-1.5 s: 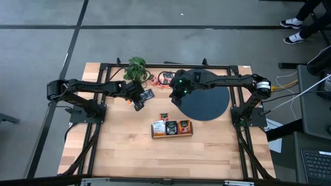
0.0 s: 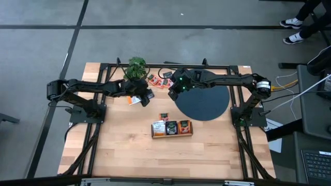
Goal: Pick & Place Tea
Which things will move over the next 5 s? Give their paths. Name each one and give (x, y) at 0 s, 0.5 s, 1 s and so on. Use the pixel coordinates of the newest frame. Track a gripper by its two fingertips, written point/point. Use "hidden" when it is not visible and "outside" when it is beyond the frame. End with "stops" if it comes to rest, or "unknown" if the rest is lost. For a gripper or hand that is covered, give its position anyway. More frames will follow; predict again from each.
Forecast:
orange tea packet: (167, 83) (167, 83) (167, 83) (167, 83) (167, 83) (166, 83) (166, 83) (166, 84) (164, 85) (167, 100) (169, 102)
robot's left gripper: (151, 92)/(152, 93) (160, 84)/(161, 85) (164, 84)/(164, 84) (165, 84)/(165, 84) (167, 82)/(167, 82) (169, 83)/(169, 83) (169, 83)/(169, 83) (165, 86)/(165, 86) (163, 89)/(163, 89) (163, 102)/(163, 102) (164, 99)/(164, 99)
robot's right gripper: (169, 89)/(169, 89) (170, 89)/(170, 88) (186, 82)/(186, 82) (193, 72)/(193, 72) (195, 69)/(195, 68) (194, 69)/(194, 69) (194, 69)/(194, 69) (194, 69)/(194, 68) (194, 68)/(194, 68) (193, 70)/(193, 70) (192, 81)/(193, 80)

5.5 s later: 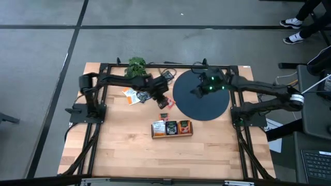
robot's left gripper: (165, 102)/(165, 102) (164, 104)/(164, 104) (164, 105)/(164, 105) (164, 105)/(164, 105) (165, 105)/(165, 105) (166, 104)/(166, 104) (166, 104)/(166, 104) (166, 104)/(166, 104) (167, 100)/(167, 101) (162, 93)/(164, 95) (161, 94)/(161, 97)
robot's right gripper: (190, 92)/(191, 91) (181, 101)/(182, 99) (177, 107)/(179, 103) (177, 105)/(179, 101) (175, 105)/(178, 103) (175, 102)/(178, 101) (174, 104)/(177, 103) (172, 103)/(173, 103) (172, 102)/(173, 102) (171, 98)/(171, 98) (170, 98)/(170, 98)

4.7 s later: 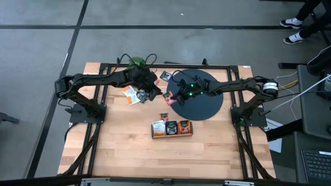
orange tea packet: (170, 98) (168, 98) (166, 98) (165, 100) (165, 100) (165, 99) (165, 98) (165, 102) (168, 109) (177, 119) (182, 127)
robot's left gripper: (161, 91)/(162, 94) (161, 96)/(162, 98) (160, 93)/(161, 95) (161, 95)/(161, 97) (160, 94)/(160, 96) (160, 96)/(160, 98) (160, 98)/(160, 98) (161, 103)/(161, 103) (163, 110)/(163, 110) (173, 118)/(173, 118) (179, 126)/(179, 126)
robot's right gripper: (171, 98)/(171, 98) (167, 97)/(167, 97) (169, 101)/(169, 101) (167, 98)/(167, 98) (168, 100)/(168, 100) (166, 98)/(166, 98) (166, 97)/(166, 97) (168, 100)/(169, 99) (182, 95)/(184, 93) (189, 88)/(192, 87) (190, 87)/(193, 86)

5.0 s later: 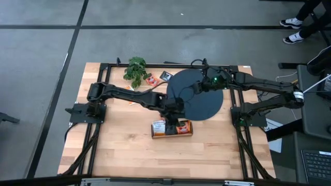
black tea packet: hidden hidden hidden hidden (142, 97) hidden hidden (142, 97) (142, 97) (143, 97) (148, 98)
robot's left gripper: (179, 126)/(179, 126) (182, 124)/(182, 124) (182, 125)/(182, 125) (181, 125)/(181, 125) (182, 125)/(182, 126) (181, 120)/(181, 123) (174, 113)/(174, 116) (148, 101)/(149, 103) (140, 98)/(141, 99) (138, 97)/(139, 97) (147, 99)/(147, 99)
robot's right gripper: (190, 87)/(193, 86) (193, 84)/(196, 84) (194, 84)/(197, 83) (194, 83)/(197, 83) (194, 84)/(197, 83) (194, 84)/(197, 84) (193, 91)/(196, 89) (184, 89)/(187, 87) (166, 97)/(168, 95) (167, 100)/(168, 96) (167, 100)/(168, 96)

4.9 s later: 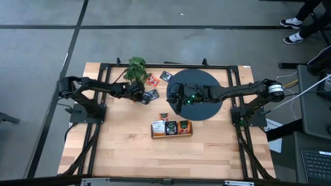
black tea packet: (147, 98) (152, 100) (157, 102) (157, 104) (158, 106) (158, 106) (159, 106) (159, 107) (159, 107) (158, 101) (156, 98)
second black tea packet: (153, 95) (157, 96) (161, 96) stops
white and orange tea packet: (139, 99) (143, 101) (148, 104) (149, 105) (150, 106) (150, 106) (150, 108) stops
robot's left gripper: (143, 99)/(143, 99) (152, 104)/(152, 104) (153, 105)/(153, 105) (155, 107)/(155, 107) (156, 106)/(156, 106) (156, 106)/(156, 106) (156, 107)/(157, 107) (156, 107)/(157, 108) (156, 100)/(157, 101) (152, 97)/(153, 98) (151, 93)/(152, 96)
robot's right gripper: (167, 100)/(168, 96) (169, 100)/(171, 98) (163, 110)/(165, 108) (164, 106)/(169, 103) (162, 106)/(167, 104) (161, 107)/(166, 106) (162, 107)/(165, 106) (164, 107)/(164, 107) (164, 106)/(164, 106) (162, 99)/(162, 99) (159, 98)/(159, 98)

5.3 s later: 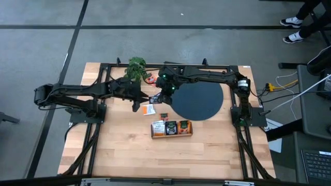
black tea packet: (155, 100) (152, 100) (151, 95) (151, 91) (150, 87) (152, 87) (154, 87) (163, 103) (169, 119) (171, 127) (171, 127)
robot's left gripper: (149, 97)/(149, 100) (149, 96)/(149, 100) (149, 99)/(149, 99) (152, 93)/(152, 93) (149, 87)/(149, 87) (150, 86)/(150, 86) (150, 86)/(150, 87) (151, 89)/(151, 91) (151, 97)/(151, 99) (151, 105)/(151, 106) (151, 108)/(151, 110)
robot's right gripper: (159, 98)/(159, 98) (156, 98)/(156, 98) (154, 98)/(155, 97) (163, 93)/(163, 90) (157, 86)/(158, 81) (155, 84)/(156, 80) (156, 84)/(156, 84) (165, 99)/(165, 99) (171, 116)/(171, 116) (173, 123)/(173, 123) (172, 125)/(172, 125)

